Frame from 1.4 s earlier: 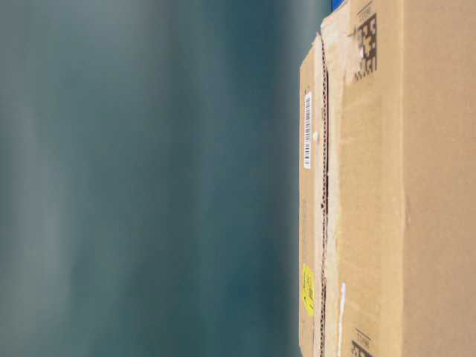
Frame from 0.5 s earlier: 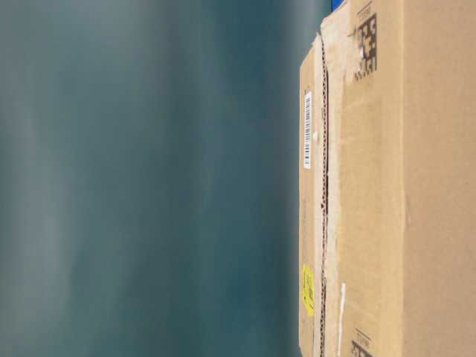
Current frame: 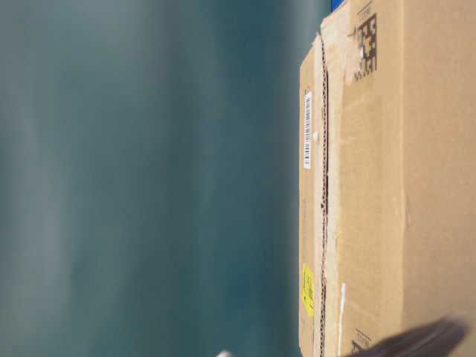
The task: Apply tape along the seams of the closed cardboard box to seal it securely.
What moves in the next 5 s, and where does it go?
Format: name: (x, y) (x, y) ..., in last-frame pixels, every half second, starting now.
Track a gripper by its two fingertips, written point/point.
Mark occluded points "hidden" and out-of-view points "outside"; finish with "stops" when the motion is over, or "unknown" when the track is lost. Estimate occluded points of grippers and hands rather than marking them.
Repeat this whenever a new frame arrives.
strip of brown tape: hidden hidden hidden hidden (397, 152) (270, 113) (300, 157) (320, 181) (327, 188) (329, 193) (328, 196)
robot's left gripper: (427, 325)/outside outside outside outside (267, 178)/(282, 185) (178, 149)/(186, 152) (209, 176)/(216, 179) (267, 206)/(273, 209) (278, 214)/(284, 218) (306, 237)/(311, 241) (309, 244)/(314, 249)
robot's right gripper: outside outside outside outside outside outside outside outside (169, 17)/(168, 23) (190, 81)/(189, 85) (207, 163)/(205, 166)

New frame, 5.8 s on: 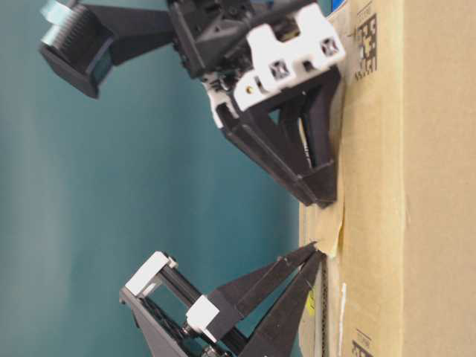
robot's left gripper: (309, 244)/(314, 249) (309, 245)/(315, 249) (281, 222)/(330, 262) (282, 222)/(332, 268) (289, 232)/(335, 284) (292, 243)/(337, 297) (237, 235)/(287, 283) (175, 214)/(210, 239) (262, 204)/(264, 205) (308, 188)/(311, 189) (336, 218)/(339, 219)
robot's right gripper: (320, 203)/(306, 198) (339, 201)/(323, 196) (341, 197)/(326, 192) (342, 197)/(326, 192) (343, 197)/(327, 192) (345, 196)/(329, 192) (345, 189)/(329, 186) (273, 147)/(265, 150) (261, 174)/(260, 174) (307, 225)/(305, 223) (334, 208)/(331, 207)

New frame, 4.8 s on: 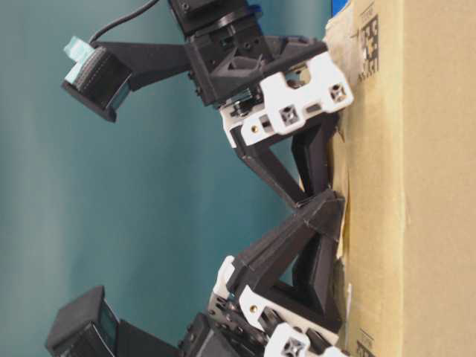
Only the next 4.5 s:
robot's left gripper: (327, 202)/(330, 202) (339, 250)/(342, 251) (284, 211)/(286, 212) (310, 173)/(313, 173) (351, 208)/(354, 209) (371, 242)/(374, 244) (274, 249)/(276, 250) (194, 246)/(194, 248) outside outside
robot's right gripper: (327, 222)/(324, 220) (337, 167)/(335, 166) (283, 158)/(281, 157) (327, 216)/(324, 214) (354, 197)/(351, 195) (377, 133)/(374, 134) (298, 104)/(295, 107) (195, 80)/(195, 83) outside outside

